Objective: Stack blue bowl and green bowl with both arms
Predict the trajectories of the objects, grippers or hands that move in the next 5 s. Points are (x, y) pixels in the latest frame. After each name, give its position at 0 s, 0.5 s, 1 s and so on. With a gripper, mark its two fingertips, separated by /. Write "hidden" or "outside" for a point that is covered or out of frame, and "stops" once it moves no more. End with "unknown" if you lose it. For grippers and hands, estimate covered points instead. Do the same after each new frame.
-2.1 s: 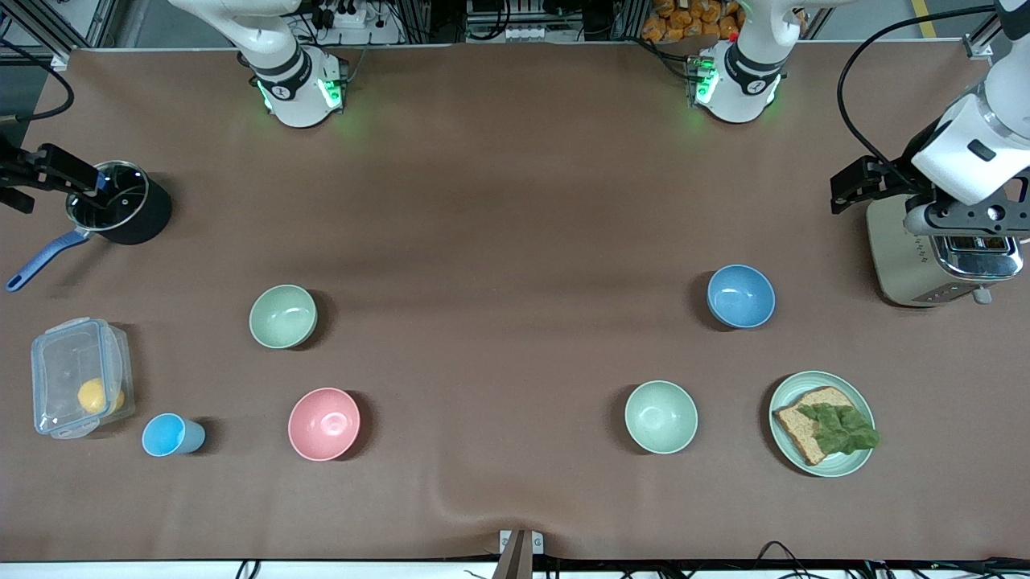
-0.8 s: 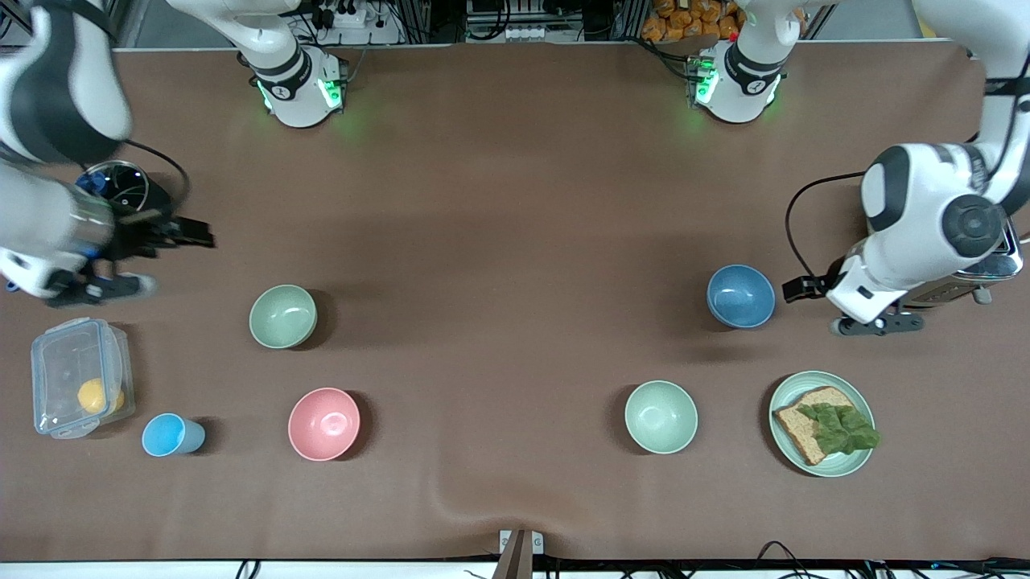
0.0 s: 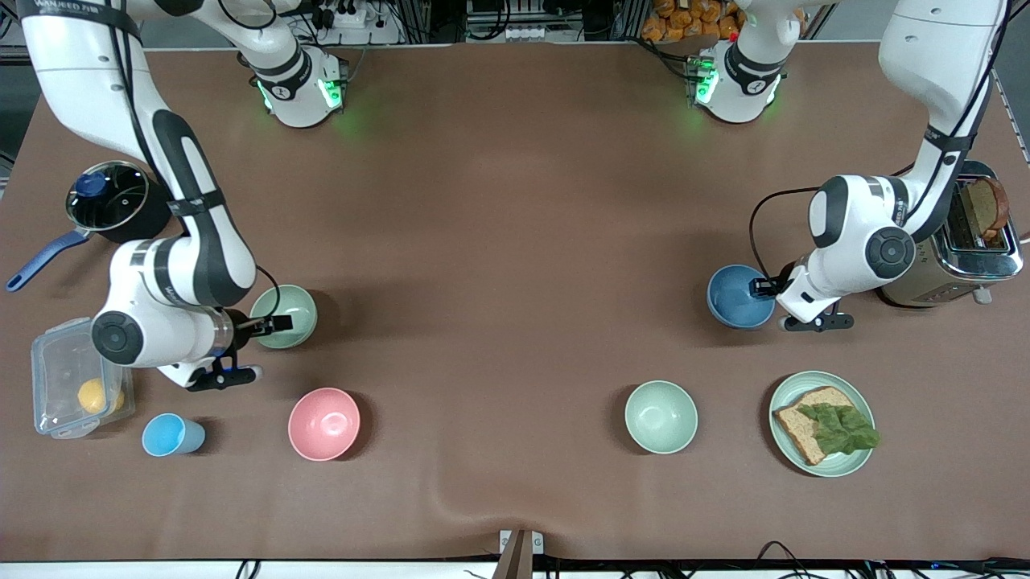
green bowl: (283, 317) (283, 317) (285, 317) (288, 316) (301, 314) (345, 312) (426, 309) (488, 307) (499, 309) stops
blue bowl: (740, 298) (737, 296) (748, 302) (744, 300) (735, 299) (730, 299) (728, 299) (725, 299) (718, 299) (685, 302) (625, 298)
robot's left gripper: (754, 294)/(779, 292) (764, 296)/(766, 296) (777, 303)/(779, 303) (773, 302)/(776, 302) (764, 301)/(767, 301) (761, 301)/(764, 301) (759, 301)/(761, 301) (755, 300)/(758, 300) (750, 299)/(753, 299) (715, 300)/(717, 300) (671, 296)/(674, 295)
robot's right gripper: (246, 331)/(288, 324) (254, 337)/(294, 325) (247, 337)/(286, 324) (255, 333)/(289, 320) (273, 328)/(277, 326) (308, 326)/(310, 325) (406, 310)/(408, 310) (462, 305)/(464, 305) (472, 306)/(475, 306) (467, 308)/(483, 310) (442, 308)/(480, 324)

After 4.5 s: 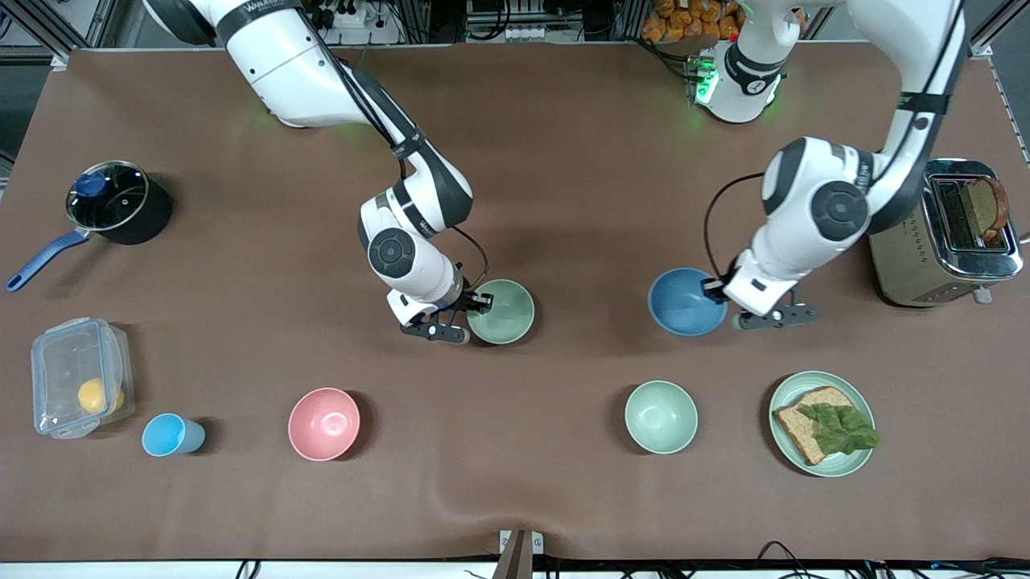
blue bowl: (687, 302) (628, 298) (570, 294) (524, 294) (504, 296) (496, 301) (497, 304) stops
robot's left gripper: (718, 300)/(720, 300) (674, 296)/(677, 295) (595, 282)/(598, 281) (550, 280)/(552, 278) (528, 281)/(530, 280) (521, 287)/(523, 285) (521, 295)/(523, 294) (521, 298)/(526, 295) (508, 312)/(538, 294) (598, 325)/(642, 301) (752, 293)/(809, 277)
robot's right gripper: (467, 307)/(482, 309) (443, 308)/(481, 324) (427, 316)/(449, 350) (445, 314)/(463, 349) (450, 311)/(469, 347) (451, 311)/(469, 346) (453, 312)/(471, 347) (452, 313)/(470, 347) (449, 315)/(469, 349) (426, 316)/(454, 344) (337, 311)/(379, 323)

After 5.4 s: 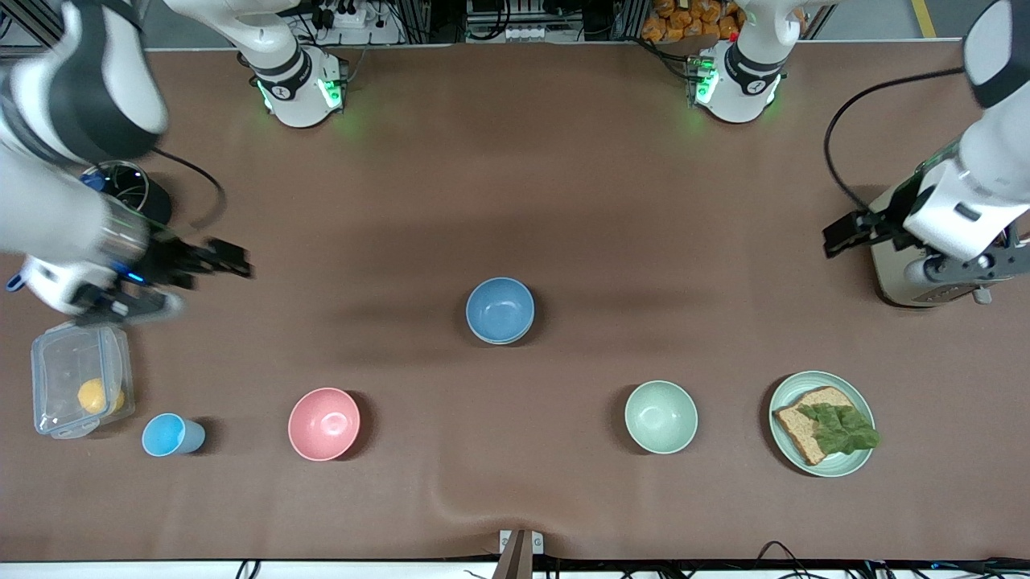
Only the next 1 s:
robot's left gripper: (828, 255)/(890, 247) (858, 223)/(923, 217) (858, 212)/(924, 206)
robot's right gripper: (202, 285)/(254, 275) (98, 220)/(167, 209) (69, 212)/(139, 205)

